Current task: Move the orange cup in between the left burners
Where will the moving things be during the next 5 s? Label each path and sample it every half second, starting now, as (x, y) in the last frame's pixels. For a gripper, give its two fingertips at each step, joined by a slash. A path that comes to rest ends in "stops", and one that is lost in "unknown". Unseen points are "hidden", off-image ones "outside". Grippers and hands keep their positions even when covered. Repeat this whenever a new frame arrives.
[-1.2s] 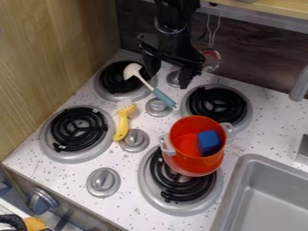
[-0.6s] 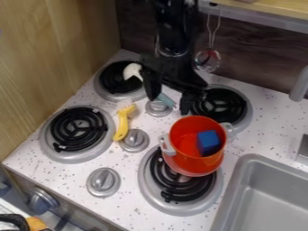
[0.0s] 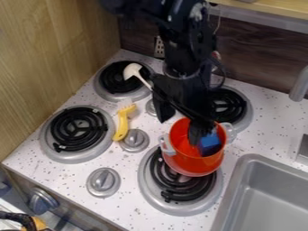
orange pot with grey handles: (197, 144) (197, 144) (197, 144) (197, 144) (197, 144) (194, 145) (182, 147) (178, 143) (170, 124) (148, 110) (123, 100)
blue cube: (208, 143) (208, 143) hidden hidden hidden hidden (188, 143) (185, 140) (178, 121) (155, 107) (130, 96)
pink plate: (192, 152) (192, 152) (192, 152) (192, 152) (193, 152) (191, 152) (184, 156) (181, 160) stops
black robot gripper: (163, 122)/(193, 145) (182, 142)/(206, 171) (184, 147)/(206, 179) (189, 150)/(210, 180) (192, 154)/(209, 178) (194, 159)/(202, 173) (192, 161)/(198, 172) (191, 157)/(196, 168) (185, 139)/(191, 150) (166, 123)/(172, 133) (141, 111)/(147, 121)

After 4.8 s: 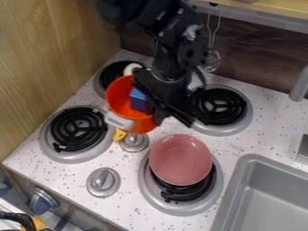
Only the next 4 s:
orange pot with grey handles: (133, 105) (107, 94) (99, 81) (100, 83) (97, 89) (91, 91) stops
blue cube: (140, 100) (114, 89) (106, 78) (107, 79) hidden hidden hidden hidden (97, 89)
black robot gripper: (152, 116)/(158, 126) (124, 103)/(130, 113) (112, 90)/(116, 98) (109, 90)/(114, 99) (106, 94)/(111, 103) (101, 96)/(106, 105) (100, 91)/(111, 102) (100, 84)/(119, 99) (100, 78)/(128, 96)

